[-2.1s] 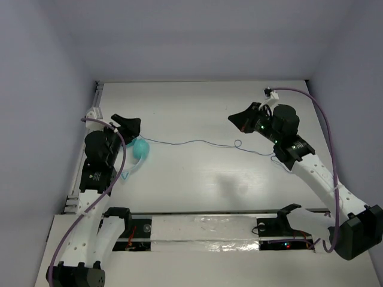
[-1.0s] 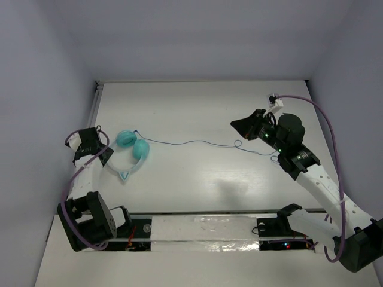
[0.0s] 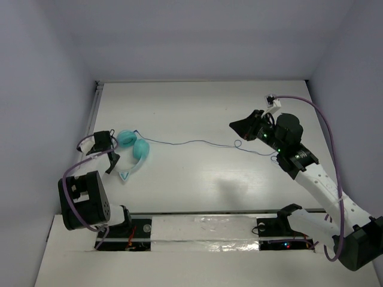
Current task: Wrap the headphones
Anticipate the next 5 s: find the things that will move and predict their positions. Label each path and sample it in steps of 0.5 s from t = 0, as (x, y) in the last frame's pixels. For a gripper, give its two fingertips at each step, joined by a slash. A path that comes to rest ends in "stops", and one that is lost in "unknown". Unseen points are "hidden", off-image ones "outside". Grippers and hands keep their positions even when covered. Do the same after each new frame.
teal cat-ear headphones: (129, 153) (130, 139) (156, 120) (183, 94) (186, 82) (180, 67) (168, 52) (162, 59) (169, 81) (186, 106) (202, 130)
thin blue headphone cable: (223, 146) (217, 143) (227, 144) (235, 143) (238, 142) (233, 135) (224, 128) (221, 128) (224, 134) (228, 146) (236, 147)
robot's left gripper: (109, 169)/(113, 162) (113, 157)/(115, 155) (134, 125)/(137, 124) (160, 91)/(163, 91) (165, 74)/(168, 75) (157, 66)/(160, 65) (148, 54)/(150, 53) (142, 59)/(145, 58) (152, 96)/(154, 94) (164, 109)/(167, 108) (184, 126)/(187, 127)
robot's right gripper: (229, 124)/(230, 124) (229, 124)/(230, 124) (230, 123)/(230, 123) (215, 127)/(225, 122) (207, 130)/(216, 124) (205, 129)/(212, 125) (202, 134)/(207, 131) (209, 138)/(209, 138) (199, 143)/(199, 143) (195, 148)/(195, 148) (206, 132)/(206, 132)

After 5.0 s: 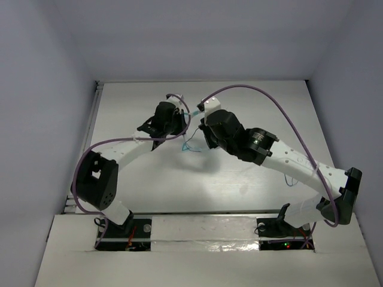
teal cat-ear headphones: (202, 130) (209, 136) (215, 142) (214, 138) (210, 121) (201, 97) (184, 73) (172, 62) (165, 58) (162, 60) (164, 80)
thin blue headphone cable: (236, 147) (242, 150) (245, 147) (245, 147) (240, 142) (229, 127) (211, 113) (199, 104) (193, 101) (189, 105) (191, 118)
robot's left gripper: (184, 126)/(187, 127) (188, 133)/(191, 133) (197, 135)/(199, 136) (195, 130)/(198, 131) (190, 114)/(193, 115) (183, 96)/(185, 96) (159, 76)/(162, 75) (144, 66)/(147, 65) (139, 64)/(142, 63) (135, 64)/(138, 62) (138, 88)/(141, 87)
robot's right gripper: (206, 132)/(206, 132) (224, 119)/(224, 119) (236, 105)/(236, 105) (236, 108)/(236, 108) (222, 118)/(223, 118) (204, 128)/(208, 125) (200, 137)/(204, 135) (201, 141)/(205, 140) (199, 149)/(202, 149) (201, 166)/(201, 166) (205, 156)/(205, 156)

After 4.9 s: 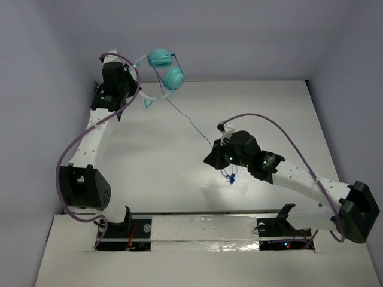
teal cat-ear headphones: (160, 75) (181, 98) (196, 117) (203, 144) (209, 164) (205, 164) (206, 166) (212, 161) (202, 145) (203, 126) (202, 113)
thin blue headphone cable: (188, 116) (202, 124) (214, 129) (220, 144) (225, 155) (223, 153) (222, 155) (223, 153) (214, 148) (214, 135) (212, 124)
robot's left gripper: (135, 85)/(138, 83) (155, 102)/(159, 101) (173, 116)/(176, 116) (183, 143)/(186, 144) (188, 153)/(191, 154) (184, 149)/(186, 151) (189, 148)/(192, 151) (194, 142)/(196, 145) (182, 129)/(185, 131) (179, 110)/(183, 112) (176, 100)/(180, 102)
robot's right gripper: (203, 161)/(203, 161) (215, 143)/(215, 143) (217, 132)/(217, 132) (227, 123)/(227, 123) (236, 114)/(236, 114) (242, 104)/(242, 104) (240, 102)/(240, 102) (237, 112)/(237, 112) (230, 125)/(230, 125) (219, 132)/(219, 132) (205, 136)/(210, 134)

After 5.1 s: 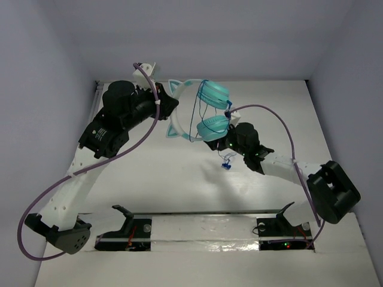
teal cat-ear headphones: (202, 111) (199, 96) (196, 79) (188, 64) (181, 59) (170, 73) (181, 105) (200, 125) (209, 139) (217, 153) (221, 163)
thin blue headphone cable: (212, 121) (209, 109) (206, 95) (198, 83) (190, 82) (178, 98) (187, 118) (206, 129) (214, 140) (222, 151) (225, 157)
robot's left gripper: (175, 100)/(178, 101) (169, 81)/(173, 82) (165, 69)/(169, 70) (159, 61)/(163, 61) (151, 56)/(155, 55) (140, 83)/(143, 81) (154, 109)/(158, 108) (179, 125)/(182, 125) (192, 129)/(196, 129) (195, 147)/(198, 147) (197, 156)/(200, 156)
robot's right gripper: (203, 139)/(209, 137) (203, 146)/(213, 143) (203, 151)/(213, 149) (210, 157)/(210, 157) (193, 181)/(193, 181) (189, 188)/(189, 188) (195, 165)/(195, 165) (206, 146)/(206, 146) (197, 147)/(197, 147) (214, 118)/(214, 118) (223, 107)/(223, 107)

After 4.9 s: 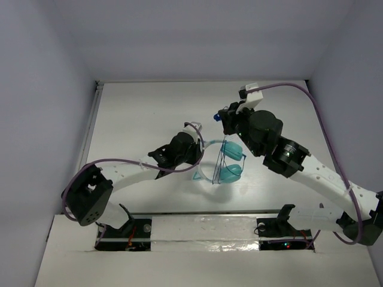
teal cat-ear headphones: (221, 162) (218, 169) (220, 169) (221, 144) (213, 127) (212, 117) (211, 122) (212, 124) (213, 123) (210, 115) (211, 106)
thin blue headphone cable: (224, 156) (225, 163) (226, 165) (224, 147) (216, 130) (217, 119) (215, 124) (216, 126) (216, 125) (215, 117) (214, 111)
robot's left gripper: (199, 153)/(202, 154) (197, 159)/(199, 160) (200, 157)/(203, 158) (200, 132)/(203, 133) (189, 120)/(192, 121) (187, 109)/(190, 109) (187, 115)/(190, 115) (188, 117)/(191, 118) (188, 114)/(192, 115) (185, 106)/(188, 107) (184, 100)/(188, 100)
robot's right gripper: (220, 110)/(220, 110) (234, 108)/(234, 108) (233, 113)/(233, 113) (224, 125)/(229, 126) (237, 122)/(237, 122) (221, 136)/(230, 132) (206, 134)/(215, 127) (201, 131)/(209, 124) (198, 132)/(205, 126) (203, 135)/(203, 135) (203, 139)/(203, 139)

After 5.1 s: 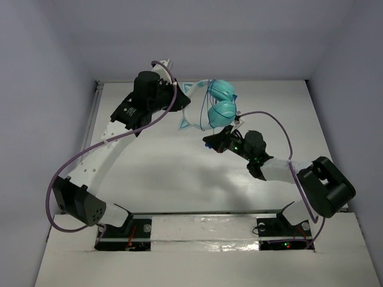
teal cat-ear headphones: (211, 105) (205, 110) (202, 119) (204, 123) (205, 123) (206, 125) (207, 128) (207, 130) stops
thin blue headphone cable: (214, 109) (207, 116) (204, 123) (205, 125) (207, 123) (207, 125) (207, 128) (208, 129) (210, 130) (212, 131) (213, 132)
robot's left gripper: (186, 99)/(190, 99) (177, 114)/(180, 113) (177, 122)/(179, 121) (180, 128)/(183, 127) (182, 128)/(185, 127) (182, 130)/(185, 129) (182, 131)/(185, 130) (183, 134)/(186, 133) (185, 134)/(188, 133) (184, 131)/(187, 130) (186, 130)/(189, 131)
robot's right gripper: (202, 139)/(202, 139) (197, 150)/(197, 150) (192, 149)/(192, 149) (191, 144)/(191, 144) (200, 125)/(199, 129) (192, 124)/(193, 133) (191, 127)/(196, 139) (191, 132)/(201, 144) (202, 125)/(212, 139) (236, 135)/(236, 135) (243, 141)/(243, 141)

